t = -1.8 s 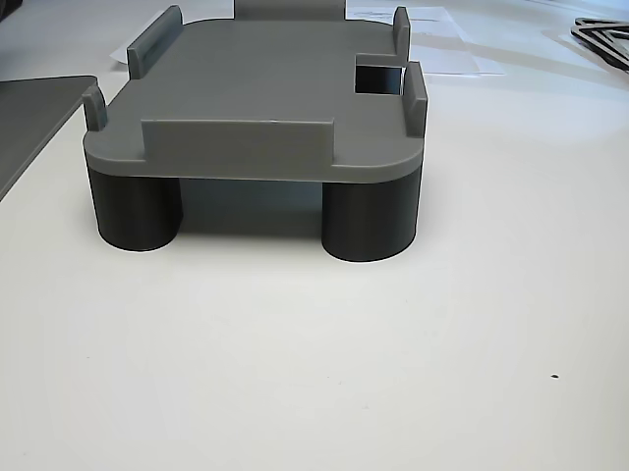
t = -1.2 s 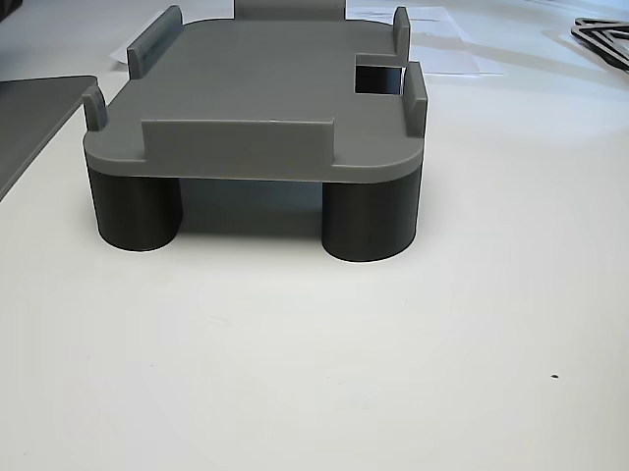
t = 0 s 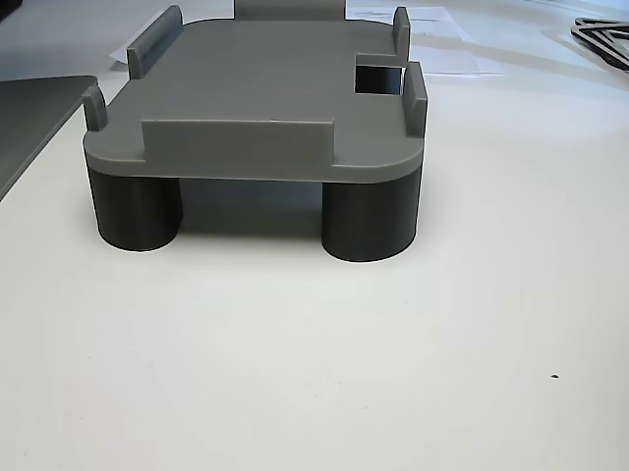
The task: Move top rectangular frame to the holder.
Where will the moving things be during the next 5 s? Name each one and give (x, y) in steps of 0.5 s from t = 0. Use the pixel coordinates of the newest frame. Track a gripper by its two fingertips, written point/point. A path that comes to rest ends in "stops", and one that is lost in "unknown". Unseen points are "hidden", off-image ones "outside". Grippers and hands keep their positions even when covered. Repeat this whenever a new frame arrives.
rounded rectangular frame with tan tape: hidden hidden hidden hidden (275, 0) (282, 7) (283, 15) (277, 25) (271, 38) (265, 50) (264, 59)
black robot gripper: outside outside outside outside outside (141, 41)/(161, 37) (138, 46)/(159, 43) (133, 56)/(155, 52) (128, 67)/(150, 63) (124, 77)/(145, 73) (121, 86)/(143, 82)

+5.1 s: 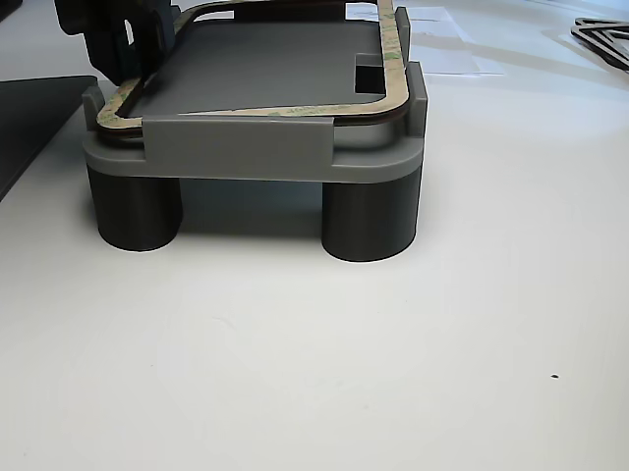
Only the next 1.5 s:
rounded rectangular frame with tan tape: (264, 61) (265, 68) (265, 76) (265, 78)

